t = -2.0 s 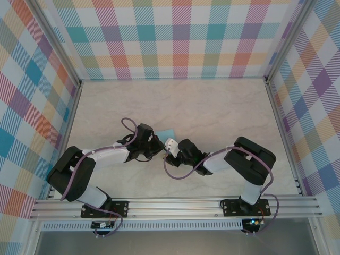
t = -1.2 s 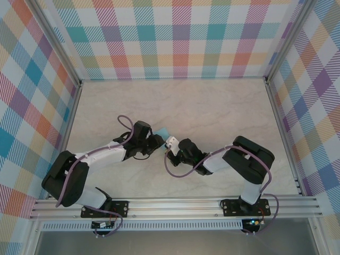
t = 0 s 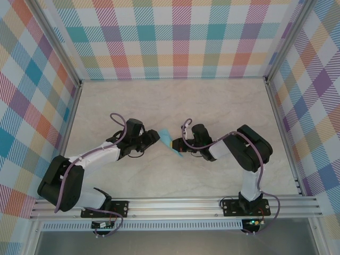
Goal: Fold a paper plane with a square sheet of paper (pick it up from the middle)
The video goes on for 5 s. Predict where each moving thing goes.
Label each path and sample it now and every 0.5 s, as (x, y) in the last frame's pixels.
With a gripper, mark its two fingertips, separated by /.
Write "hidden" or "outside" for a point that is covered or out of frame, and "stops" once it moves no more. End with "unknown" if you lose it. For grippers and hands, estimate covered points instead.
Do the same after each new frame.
robot's left gripper: (150, 143)/(158, 137) (154, 143)/(161, 138) (156, 144)/(162, 140) (163, 140)/(166, 138) (166, 140)/(169, 139) (168, 138)/(170, 137) (169, 138)/(171, 137) stops
robot's right gripper: (170, 145)/(170, 145) (171, 143)/(171, 143) (173, 144)/(173, 144) (175, 143)/(175, 143) (176, 142)/(176, 142) (176, 142)/(176, 142) (177, 142)/(177, 142) (177, 142)/(177, 142) (177, 142)/(177, 142) (176, 142)/(177, 142) (177, 142)/(180, 144)

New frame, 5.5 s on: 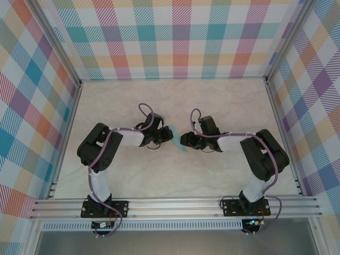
robot's right gripper: (180, 142)/(184, 143) (177, 141)/(182, 142) (176, 144)/(179, 144) (177, 145)/(177, 145) (178, 144)/(178, 144) (179, 143)/(179, 143) (179, 143)/(179, 143) (179, 143)/(179, 143) (179, 140)/(182, 143) (180, 139)/(182, 140) (178, 144)/(179, 145)

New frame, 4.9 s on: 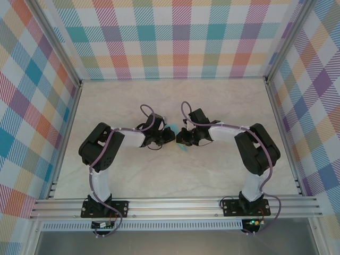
robot's right gripper: (176, 142)/(178, 142) (180, 146)/(181, 146) (180, 147)/(181, 147) (181, 149)/(182, 150) (182, 151)/(184, 151) (185, 153)/(186, 153) (181, 152)/(182, 152) (182, 153)/(183, 154) (179, 144)/(181, 145) stops

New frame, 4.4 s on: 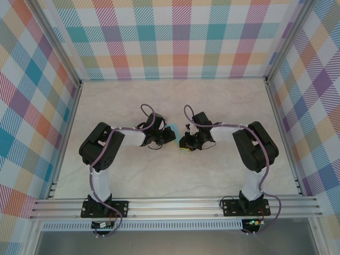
robot's left gripper: (175, 139)/(175, 138) (175, 138)/(175, 138) (175, 138)/(176, 138) (174, 138)/(175, 137) (172, 135)/(173, 135) (167, 129)/(169, 128) (155, 120)/(157, 120) (151, 119)/(158, 117) (165, 131)/(177, 130) (169, 133)/(178, 133) (170, 136)/(171, 136)
robot's right gripper: (179, 148)/(181, 148) (181, 150)/(183, 151) (178, 147)/(179, 148) (178, 148)/(179, 149) (178, 149)/(179, 149) (178, 149)/(179, 149) (178, 149)/(179, 149) (179, 133)/(189, 135) (199, 133)/(216, 138) (203, 132)/(221, 137) (204, 132)/(221, 137)

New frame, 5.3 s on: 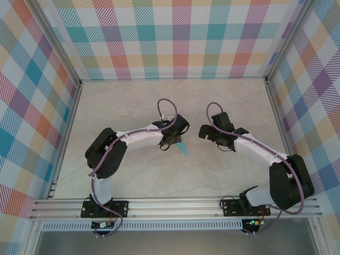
robot's left gripper: (169, 137)/(173, 137) (171, 139)/(172, 138) (174, 132)/(174, 132) (173, 138)/(173, 138) (170, 141)/(170, 141) (170, 142)/(170, 142) (170, 142)/(170, 142) (170, 142)/(170, 142) (167, 143)/(170, 142) (150, 141)/(156, 138) (147, 144)/(154, 140)
robot's right gripper: (204, 132)/(221, 137) (203, 133)/(221, 138) (196, 134)/(213, 138) (192, 137)/(204, 140) (176, 148)/(187, 148) (176, 149)/(183, 149) (177, 146)/(183, 146) (176, 149)/(183, 149) (178, 149)/(180, 149) (183, 147)/(185, 147) (183, 149)/(184, 149)

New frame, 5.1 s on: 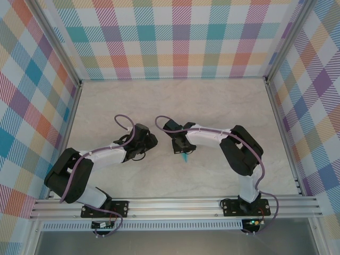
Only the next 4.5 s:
light blue folded paper: (181, 142) (176, 131) (171, 120) (169, 116) stops
robot's left gripper: (147, 144)/(154, 140) (133, 144)/(146, 138) (126, 148)/(142, 141) (124, 149)/(141, 141) (115, 139)/(133, 131) (98, 132)/(116, 125) (98, 135)/(116, 130) (105, 129)/(123, 126) (109, 128)/(127, 127) (109, 125)/(127, 124)
robot's right gripper: (183, 149)/(184, 149) (177, 126)/(177, 126) (172, 122)/(172, 122) (168, 123)/(172, 123) (174, 103)/(192, 103) (225, 114)/(244, 120) (235, 128)/(254, 133) (225, 121)/(244, 121) stops

